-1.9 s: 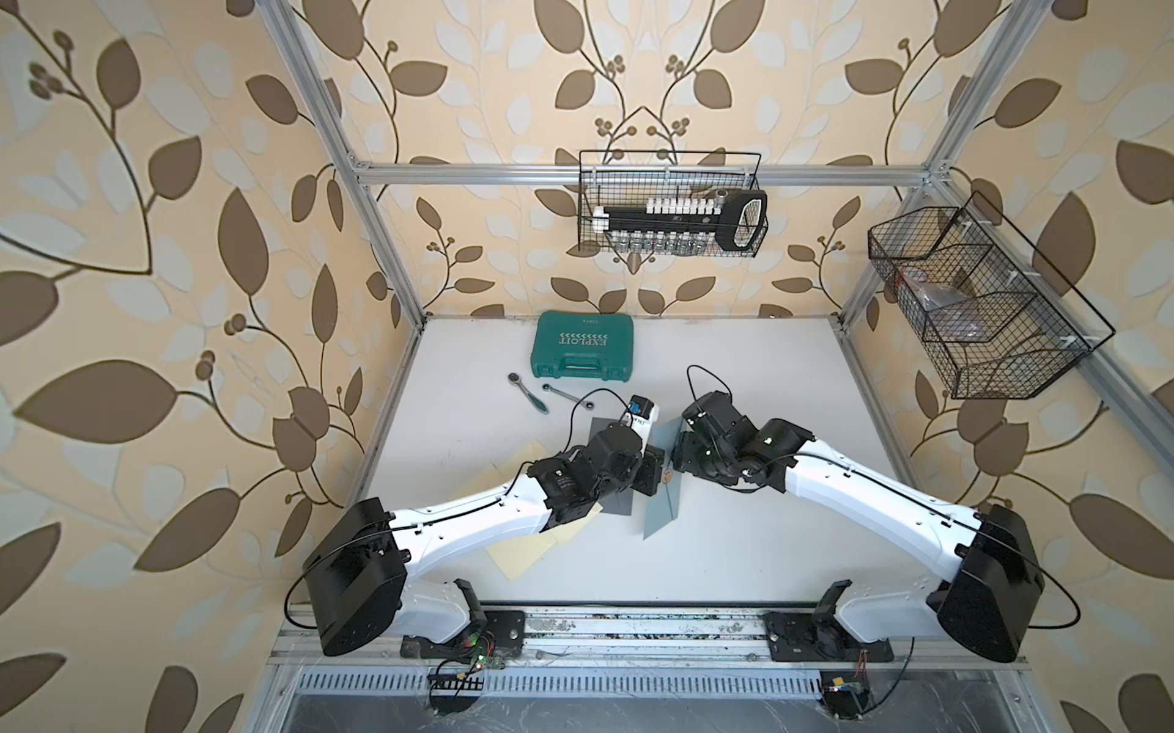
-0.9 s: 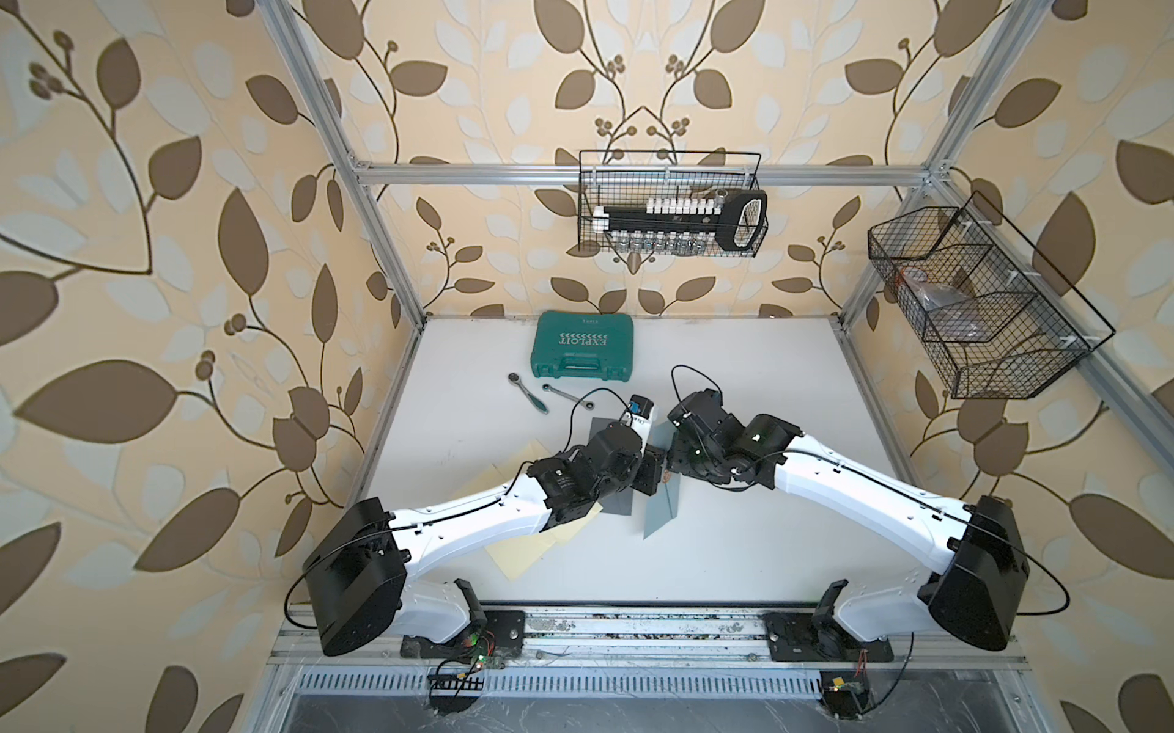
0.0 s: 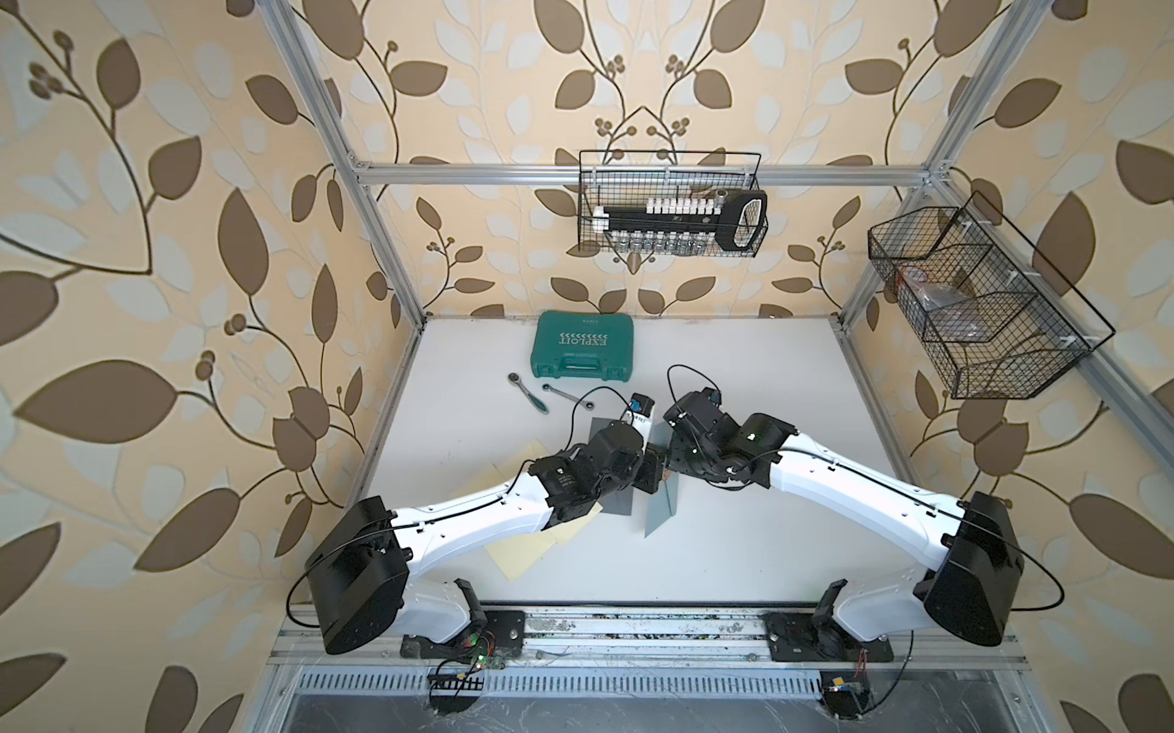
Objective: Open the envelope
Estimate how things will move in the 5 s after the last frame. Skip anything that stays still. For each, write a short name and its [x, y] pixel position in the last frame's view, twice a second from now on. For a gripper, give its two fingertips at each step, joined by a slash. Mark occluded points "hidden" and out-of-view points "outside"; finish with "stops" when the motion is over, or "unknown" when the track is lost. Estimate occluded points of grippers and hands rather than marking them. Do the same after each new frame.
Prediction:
light blue envelope: [660, 475] [660, 475] [660, 475] [660, 475] [660, 475] [663, 475] [671, 475] [665, 462] [649, 425] [655, 420] [659, 419]
robot's left gripper: [663, 452]/[664, 453] [664, 452]/[665, 452] [664, 452]/[665, 452] [664, 452]/[665, 452] [664, 452]/[665, 452] [665, 453]/[666, 454] [665, 454]/[666, 454] [658, 450]/[660, 450] [627, 400]/[628, 399] stops
robot's right gripper: [669, 454]/[693, 461] [670, 451]/[694, 459] [669, 451]/[694, 458] [672, 450]/[694, 458] [672, 450]/[693, 458] [678, 455]/[691, 460] [688, 456]/[702, 461] [697, 444]/[734, 451] [689, 454]/[721, 449] [689, 440]/[705, 438] [695, 434]/[700, 434]

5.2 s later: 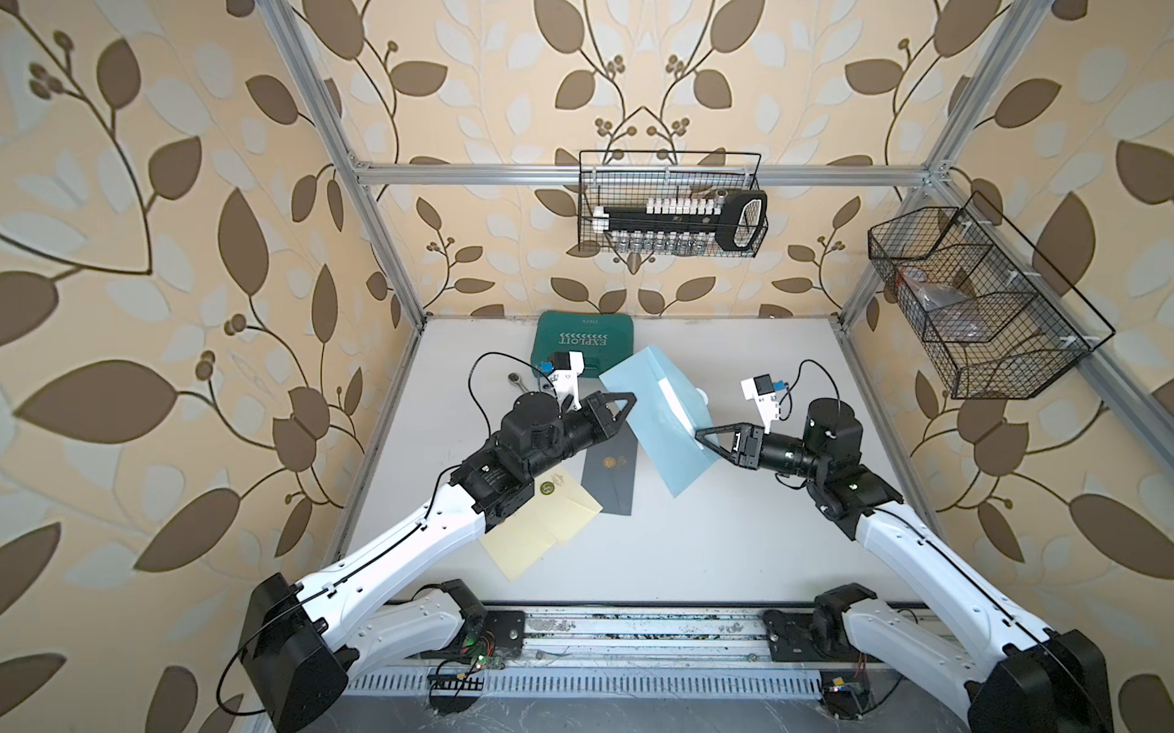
light blue envelope: [660, 420] [662, 420] [672, 421] [689, 425] [706, 428] [702, 424] stops
grey envelope with gold seal: [611, 465] [611, 465] [611, 465] [611, 465] [611, 465] [611, 465] [611, 465] [611, 465] [621, 472] [632, 482] [640, 498]
robot's left gripper: [634, 398]/[634, 398] [633, 398]/[634, 397] [633, 398]/[633, 398] [625, 413]/[640, 405] [591, 438]/[625, 422] [588, 445]/[623, 429] [591, 449]/[628, 437] [594, 451]/[631, 440] [596, 471]/[633, 460] [627, 494]/[663, 481] [624, 510]/[661, 494]
robot's right gripper: [696, 435]/[700, 436] [698, 436]/[700, 436] [701, 436]/[702, 437] [703, 441]/[703, 441] [727, 437]/[728, 438] [726, 439]/[728, 441] [733, 425]/[747, 437] [679, 451]/[699, 458] [657, 472]/[681, 479] [661, 470]/[687, 480] [667, 478]/[690, 491]

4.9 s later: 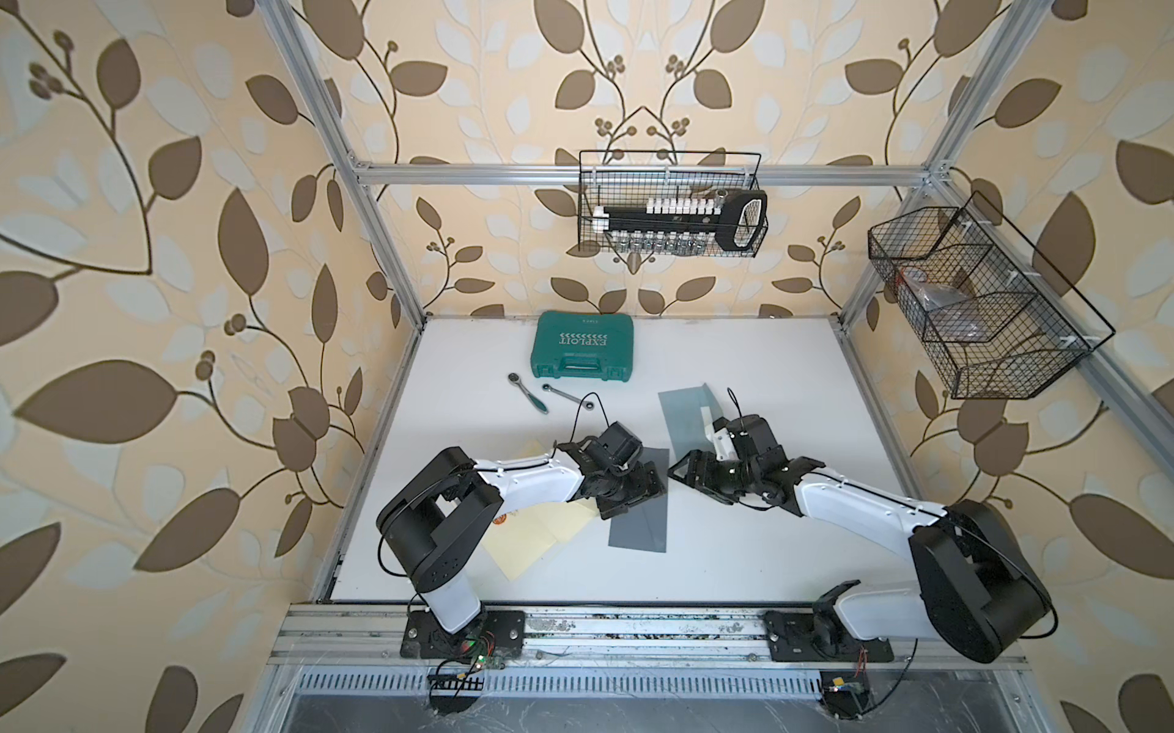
robot's left gripper: [629, 508]/[665, 492] [608, 493]/[645, 478] [602, 494]/[637, 480] [607, 495]/[640, 479] [609, 497]/[642, 482] stops
robot's right gripper: [669, 473]/[694, 486] [654, 486]/[677, 496] [655, 489]/[676, 498] [643, 477]/[664, 485] stops

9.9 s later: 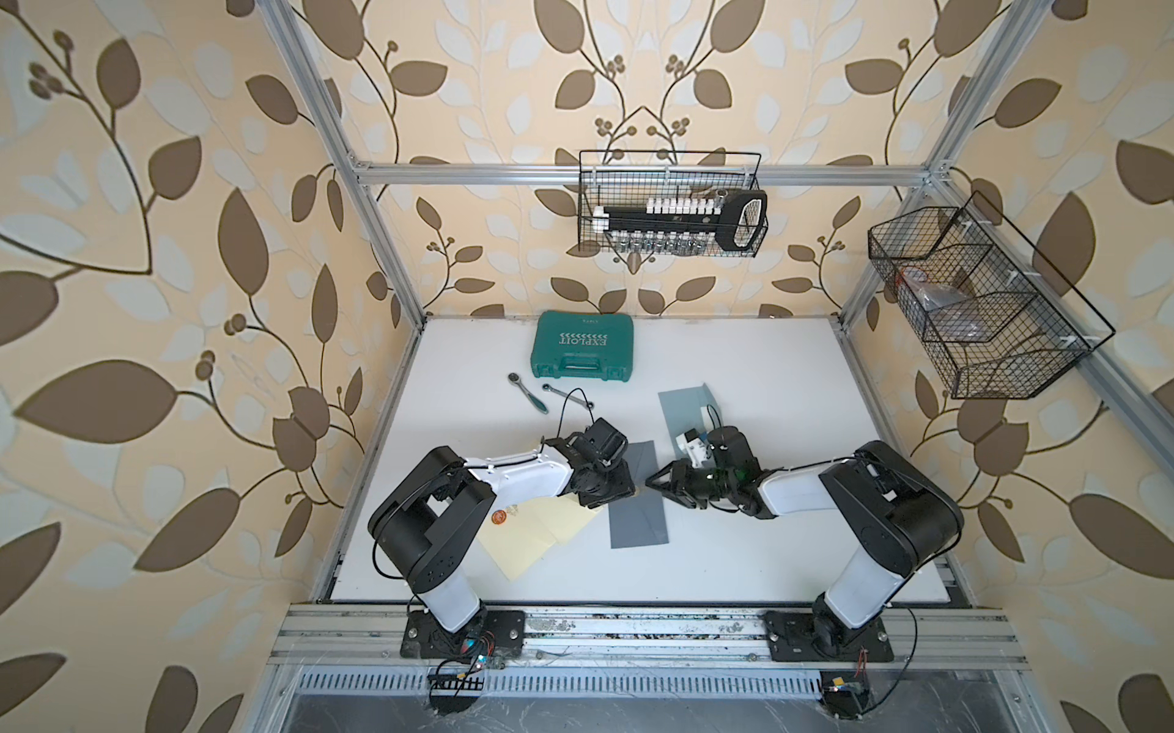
grey envelope with gold seal: [637, 493] [638, 492] [641, 488] [646, 471] [660, 438] [648, 443] stops
robot's left gripper: [612, 498]/[634, 490] [615, 496]/[637, 489] [615, 494]/[637, 487] [597, 459]/[627, 449] [587, 444]/[628, 438] [607, 431]/[639, 426] [624, 433]/[647, 427] [625, 426]/[641, 421] [626, 414]/[636, 410] stops
robot's right gripper: [647, 483]/[656, 491] [647, 485]/[655, 491] [650, 488]/[651, 489] [656, 468]/[657, 468] [673, 442]/[674, 442] [661, 447]/[662, 446] stops

